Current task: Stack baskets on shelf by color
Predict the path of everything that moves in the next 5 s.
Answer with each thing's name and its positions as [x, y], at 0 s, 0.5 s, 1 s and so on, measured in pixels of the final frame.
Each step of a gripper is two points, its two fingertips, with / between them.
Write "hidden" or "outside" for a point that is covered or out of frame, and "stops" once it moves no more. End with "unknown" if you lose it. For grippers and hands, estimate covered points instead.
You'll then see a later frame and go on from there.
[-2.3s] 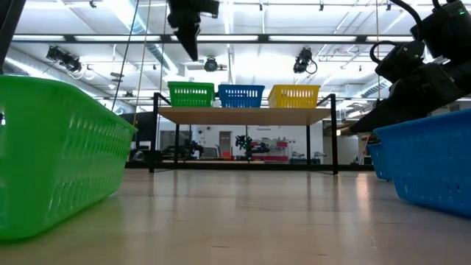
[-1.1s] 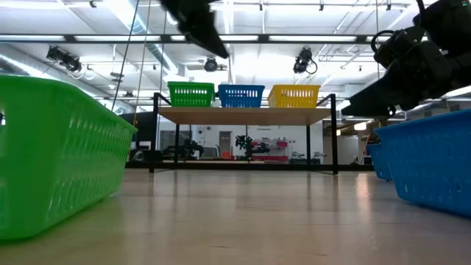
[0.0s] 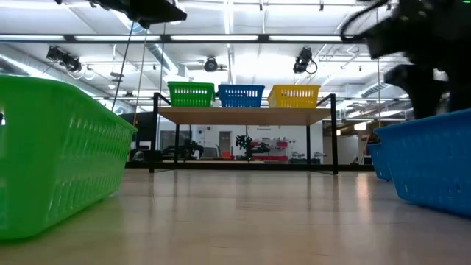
blue plastic basket: [410, 162] [410, 162] [406, 155] [371, 124] [301, 73] [246, 35] [248, 50] [249, 66] [248, 83] [248, 91] [248, 93]
robot's left gripper: [187, 17]/[187, 17] [178, 0]/outside [179, 0]/outside outside stops
robot's right gripper: [461, 124]/[429, 128] outside outside [390, 102]/[389, 102] [272, 30]/[272, 30] [248, 42]/[248, 41] [247, 66]/[247, 66] [254, 72]/[254, 72] [254, 73]/[254, 72] [251, 70]/[251, 69] [260, 79]/[260, 78]

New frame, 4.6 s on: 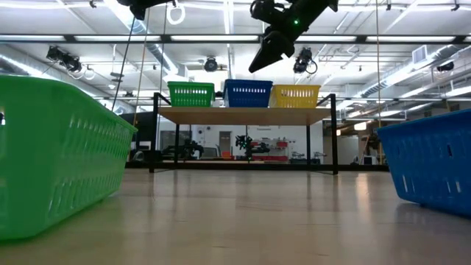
robot's right gripper: [251, 69]/[251, 68] [259, 79]/[260, 78] [249, 85]/[249, 84] [243, 79]/[244, 78] [244, 68]/[245, 66] [317, 65]/[314, 68] outside/[468, 53] outside outside outside outside

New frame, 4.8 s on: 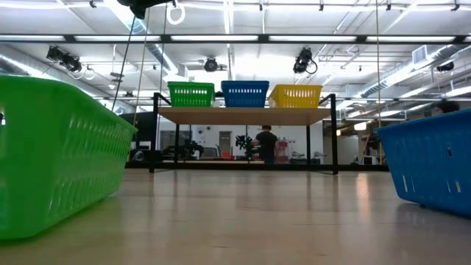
yellow plastic basket: hidden [453, 124] [389, 84] [327, 50] [298, 54] [292, 68] [293, 77] [296, 81] [299, 83] [299, 91] [299, 93]
robot's right gripper: outside outside [436, 67]/[435, 67] [351, 31]/[351, 31] [309, 42]/[308, 42] [306, 59]/[306, 59] [308, 69]/[308, 69] [314, 71]/[314, 71] [313, 70]/[312, 70] [312, 70]/[311, 70] [315, 54]/[313, 58]

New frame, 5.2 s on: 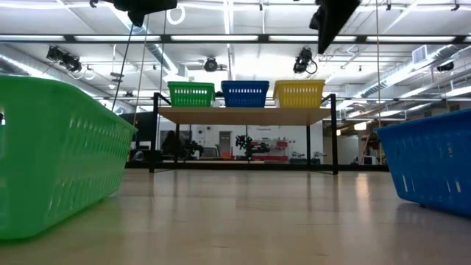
blue plastic basket: [453, 163] [453, 163] [453, 163] [453, 163] [414, 163] [372, 162] [355, 161] [355, 161] [355, 161] [348, 152] [305, 113]
robot's right gripper: [326, 44]/[323, 50] [416, 74]/[401, 84] [465, 84]/[438, 100] outside [370, 146]/[360, 145] [331, 151]/[331, 147] [384, 98]/[369, 103] [420, 113]/[397, 115] [425, 151]/[404, 148] [394, 133]/[393, 133] [326, 77]/[325, 77]

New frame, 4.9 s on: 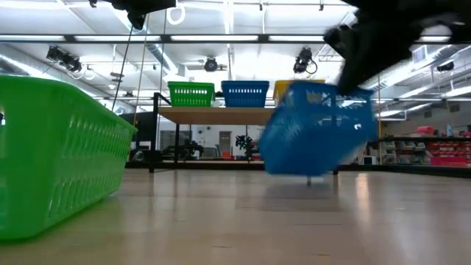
blue plastic basket: [316, 128] [258, 51] [250, 52] [251, 67] [252, 74] [251, 82] [250, 90] stops
robot's left gripper: [177, 3]/[176, 1] [177, 3]/[176, 1] [177, 3]/[176, 1] [177, 3]/[176, 1] [177, 3]/[176, 1] [177, 3]/[176, 1] [177, 3]/[176, 1] [177, 3]/[176, 1] [177, 3]/[176, 1] [176, 3]/[176, 0] outside
robot's right gripper: [344, 91]/[343, 91] [264, 20]/[264, 20] [255, 29]/[255, 28] [257, 50]/[257, 50] [257, 60]/[257, 60] [256, 59]/[257, 59] [248, 71]/[250, 70] [246, 81]/[247, 78] [245, 79]/[246, 76] [243, 29]/[246, 27] [313, 84]/[309, 88]

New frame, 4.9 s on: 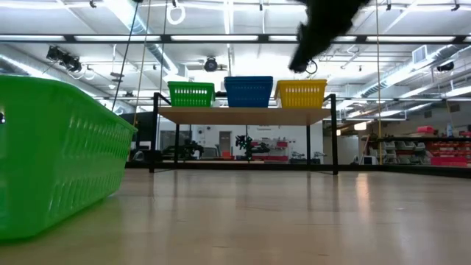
green plastic basket: [48, 155] [48, 155] [48, 155] [44, 156] [43, 157] [43, 158] [57, 156] [145, 88] [197, 39] [193, 49] [193, 58]
robot's left gripper: outside outside outside outside outside outside outside [137, 98]/[137, 98] [195, 39]/[195, 39] [189, 45]/[189, 45] [191, 61]/[191, 61]
robot's right gripper: [293, 58]/[290, 64] [346, 143]/[340, 143] [367, 159]/[358, 156] [384, 180]/[374, 174] [384, 179]/[375, 174] [391, 179]/[382, 175] [390, 179]/[381, 174] [390, 179]/[380, 174] [347, 153]/[341, 146] [319, 142]/[316, 135] [319, 144]/[316, 137]

